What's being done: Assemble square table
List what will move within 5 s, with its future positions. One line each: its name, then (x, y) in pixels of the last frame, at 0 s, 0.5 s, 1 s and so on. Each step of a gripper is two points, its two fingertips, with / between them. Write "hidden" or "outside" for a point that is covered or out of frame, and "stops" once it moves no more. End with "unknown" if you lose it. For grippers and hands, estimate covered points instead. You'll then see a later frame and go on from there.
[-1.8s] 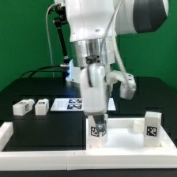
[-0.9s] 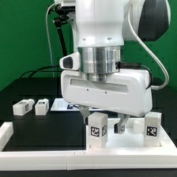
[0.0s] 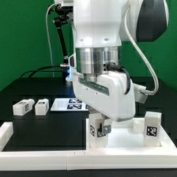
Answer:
gripper: (97, 126)/(104, 131) (99, 127)/(98, 132) (104, 127)/(96, 132) (106, 126)/(100, 132) (100, 123)/(105, 133) (93, 122)/(113, 131) (96, 124)/(109, 131) (100, 125)/(104, 130) (102, 126)/(99, 131) (103, 123)/(96, 133) (109, 105)/(104, 115)

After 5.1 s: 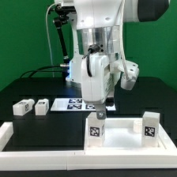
gripper: (109, 106)/(103, 116) (109, 106)/(103, 117) (118, 101)/(122, 111) (119, 103)/(123, 113) (115, 103)/(119, 113) (118, 107)/(121, 119) (124, 107)/(125, 121) (120, 118)/(121, 129) (123, 121)/(125, 130) (112, 122)/(115, 130) (113, 125)/(114, 128)

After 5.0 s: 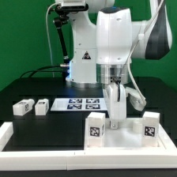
white square tabletop: (124, 137) (124, 136) (123, 135) (113, 132) (106, 131) (108, 127) (107, 125) (104, 125) (103, 126) (101, 126) (115, 130)
white table leg: (96, 131) (98, 129) (98, 128) (99, 123) (106, 123) (130, 120) (136, 113) (135, 109) (133, 107) (131, 106) (138, 108)
white table leg: (150, 130) (152, 127) (151, 126) (145, 118) (140, 114) (133, 105) (119, 101) (105, 101) (96, 102) (89, 103) (94, 107)
gripper: (113, 125)/(114, 128) (113, 126)/(113, 127) (113, 126)/(113, 127) (97, 122)/(98, 123) (81, 122)/(83, 123) (76, 123)/(79, 123) (76, 125)/(79, 125) (82, 131)/(84, 131) (90, 134)/(91, 134) (100, 134)/(100, 134) (125, 140)/(124, 139)

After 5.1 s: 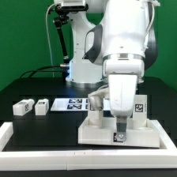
white square tabletop: (119, 131) (120, 132) (124, 132) (123, 132) (117, 133) (112, 134) stops
gripper: (121, 140)/(121, 140) (124, 141)/(123, 141) (129, 140)/(128, 140) (127, 140)/(127, 140) (126, 140)/(125, 140) (127, 140)/(124, 140) (131, 130)/(127, 131) (128, 122)/(126, 123) (109, 100)/(110, 104) (72, 82)/(79, 87) (41, 80)/(62, 85)

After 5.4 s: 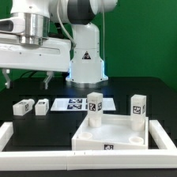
white table leg: (42, 107) (42, 107) (42, 107) (42, 107) (42, 107) (42, 107) (42, 107) (42, 107) (42, 103) (43, 95) (43, 87)
gripper: (13, 88)/(39, 89) (14, 89)/(41, 90) (30, 98)/(54, 96) (26, 102)/(49, 100) (24, 104)/(47, 102) (28, 103)/(49, 101) (30, 105)/(51, 103) (33, 107)/(53, 106) (39, 107)/(48, 106) (39, 107)/(48, 106) (38, 83)/(47, 82)

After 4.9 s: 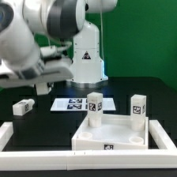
white table leg: (43, 87) (44, 86) (48, 79) (71, 84) (93, 89) (114, 95) (130, 108) (132, 111) (135, 116) (139, 120) (143, 124)
gripper: (38, 87)/(48, 85) (38, 86)/(48, 85) (42, 77)/(53, 76) (61, 83)/(73, 83) (103, 84)/(117, 83) (121, 91)/(134, 90) (124, 101)/(138, 101) (130, 103)/(145, 104) (129, 110)/(143, 110) (131, 113)/(145, 113) (136, 118)/(150, 118)

